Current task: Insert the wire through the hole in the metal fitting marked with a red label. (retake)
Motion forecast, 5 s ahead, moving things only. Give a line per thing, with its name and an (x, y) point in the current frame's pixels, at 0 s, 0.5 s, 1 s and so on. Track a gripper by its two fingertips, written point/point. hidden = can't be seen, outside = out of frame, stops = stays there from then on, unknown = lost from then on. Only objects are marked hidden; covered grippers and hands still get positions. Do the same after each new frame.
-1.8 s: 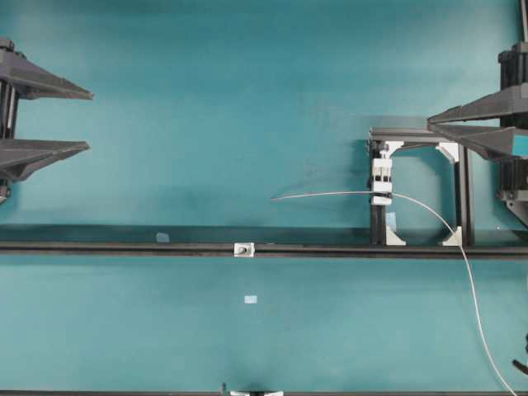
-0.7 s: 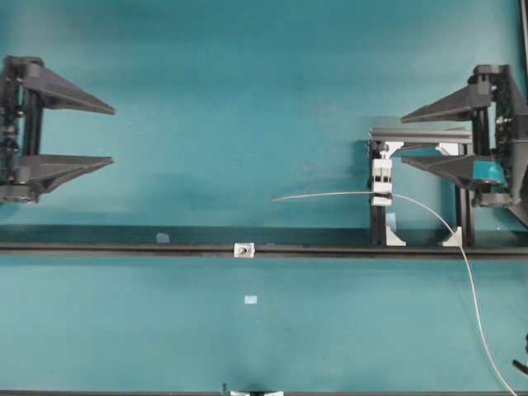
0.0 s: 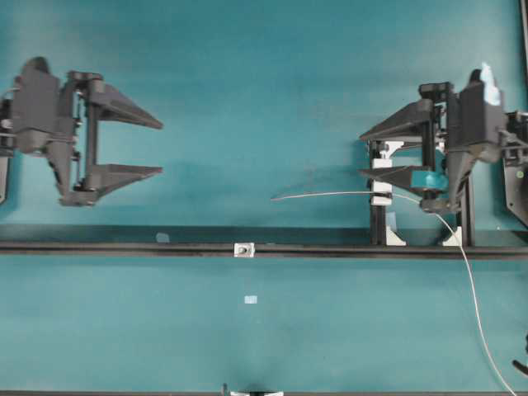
thin white wire: (446, 224) (446, 224) (446, 224) (446, 224) (446, 224) (446, 224) (444, 224) (441, 223) (432, 224) (418, 224) (425, 226)
robot's left gripper: (161, 131)/(160, 171) (189, 140)/(189, 178) (197, 144)/(197, 181) (198, 145)/(198, 181) (198, 144)/(199, 181) (198, 144)/(199, 181) (198, 145)/(199, 181) (198, 145)/(199, 181) (198, 145)/(199, 180) (200, 143)/(200, 180) (203, 146)/(202, 185)
robot's right gripper: (369, 177)/(369, 137) (345, 187)/(348, 149) (327, 198)/(329, 161) (315, 201)/(318, 165) (312, 202)/(315, 166) (307, 203)/(310, 168) (307, 196)/(309, 174) (304, 187)/(304, 185) (303, 186)/(303, 185) (314, 177)/(314, 175) (327, 174)/(327, 172)

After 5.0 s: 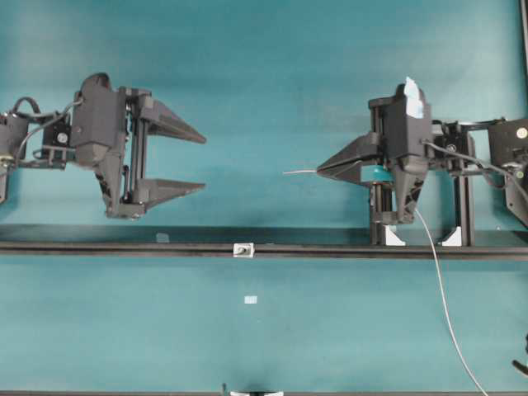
thin white wire: (425, 226) (430, 235) (425, 252) (415, 266) (407, 273) (404, 275) (404, 276) (399, 277) (393, 280) (385, 282) (376, 282)
robot's left gripper: (203, 147)/(202, 186) (200, 174)/(195, 212) (213, 202)/(205, 240) (229, 227)/(220, 263) (230, 230)/(222, 265) (230, 229)/(222, 265) (231, 229)/(223, 265) (231, 230)/(223, 265) (233, 230)/(225, 266) stops
robot's right gripper: (327, 174)/(328, 172) (334, 202)/(334, 201) (327, 234)/(327, 233) (311, 255)/(311, 253) (307, 255)/(307, 254) (303, 254)/(303, 252) (303, 254)/(303, 252) (299, 256)/(299, 254) (295, 258)/(295, 257) (287, 259)/(287, 257) (278, 257)/(278, 255)

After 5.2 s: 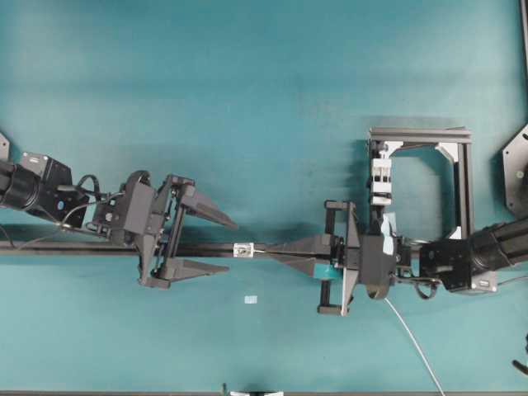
thin white wire: (374, 283) (366, 283) (362, 284) (362, 284) (362, 284) (361, 284) (359, 283) (351, 282) (333, 282) (316, 279) (305, 276)
robot's left gripper: (235, 231)/(227, 266) (236, 232)/(228, 267) (236, 232)/(228, 266) (236, 243)/(230, 266) (234, 255)/(234, 255) (235, 258)/(235, 258) (236, 258)/(236, 258) (232, 259)/(232, 259) (198, 261)/(198, 261) (164, 250)/(164, 250) (138, 242)/(138, 242)
robot's right gripper: (275, 257)/(275, 255) (268, 257)/(268, 256) (264, 257)/(264, 255) (263, 257)/(264, 255) (263, 257)/(264, 255) (264, 258)/(265, 256) (268, 282)/(272, 234) (272, 281)/(276, 232) stops

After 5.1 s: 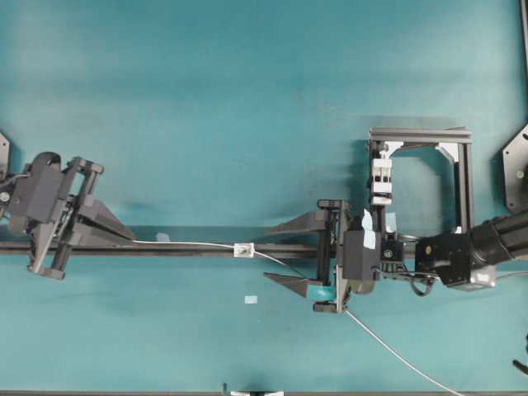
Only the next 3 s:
robot's left gripper: (135, 241)/(135, 241) (131, 240)/(131, 240) (133, 226)/(125, 255) (136, 218)/(125, 257) (138, 203)/(129, 242) (137, 184)/(130, 223) (136, 170)/(131, 209)
robot's right gripper: (272, 280)/(276, 232) (272, 280)/(276, 232) (272, 281)/(276, 232) (272, 280)/(277, 232) (275, 273)/(279, 222) (279, 249)/(285, 196) (289, 235)/(297, 183)

